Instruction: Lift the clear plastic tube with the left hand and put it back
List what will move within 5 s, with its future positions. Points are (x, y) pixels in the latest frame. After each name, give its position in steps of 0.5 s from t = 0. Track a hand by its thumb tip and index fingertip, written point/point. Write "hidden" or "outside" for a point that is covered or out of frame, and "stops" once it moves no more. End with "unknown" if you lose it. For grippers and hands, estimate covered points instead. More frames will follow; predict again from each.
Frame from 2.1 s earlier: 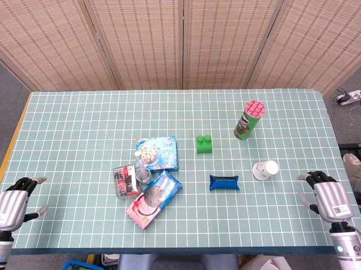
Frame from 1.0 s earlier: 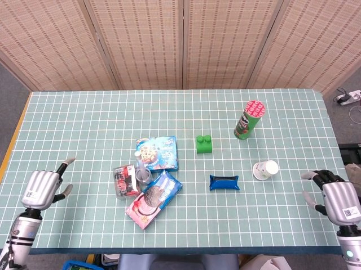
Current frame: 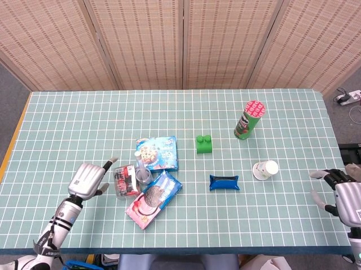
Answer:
left robot hand: (108, 184)/(117, 159) (125, 186)/(135, 158) (132, 187)/(144, 160) (134, 188)/(146, 161) (137, 186)/(144, 159) (139, 179)/(142, 157) (142, 178)/(143, 159) (143, 177)/(144, 160) (145, 176)/(144, 160) (148, 176)/(146, 161) (148, 175)/(147, 162)
right robot hand: (312, 190)/(310, 175) (316, 191)/(316, 174) (322, 190)/(320, 174) stops

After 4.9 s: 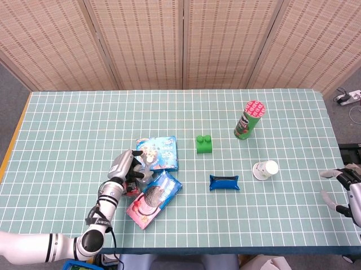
clear plastic tube with white cap: (147, 168) (145, 170) (143, 170) (132, 168) (111, 171) (106, 164) (96, 164) (94, 162) stops
left robot hand: (148, 175)/(147, 163) (148, 175)/(146, 162) (144, 174)/(142, 161) (129, 171)/(127, 160) (105, 160)/(99, 154) (110, 164)/(104, 158) (93, 156)/(86, 151) (95, 160)/(88, 154) (94, 160)/(87, 155) (95, 160)/(88, 155) (91, 158)/(84, 153)

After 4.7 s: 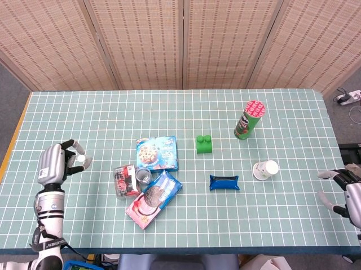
clear plastic tube with white cap: (94, 164) (93, 164) (94, 164) (113, 166) (133, 169) (139, 172) (137, 172) (139, 172) (142, 174) (142, 175) (138, 171)
left robot hand: (91, 158)/(84, 153) (91, 158)/(84, 153) (93, 160)/(86, 155) (114, 166)/(108, 158) (135, 172)/(131, 162) (141, 176)/(138, 165) (139, 174)/(136, 164) (142, 175)/(139, 165) (144, 177)/(142, 167) (144, 179)/(143, 169) (144, 180)/(141, 161)

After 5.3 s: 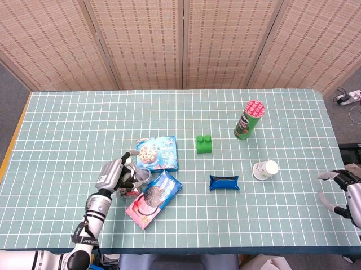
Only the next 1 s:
left robot hand: (143, 182)/(139, 152) (108, 179)/(100, 147) (69, 195)/(66, 162)
right robot hand: (319, 192)/(316, 176) (316, 193)/(314, 177) (309, 193)/(307, 178)

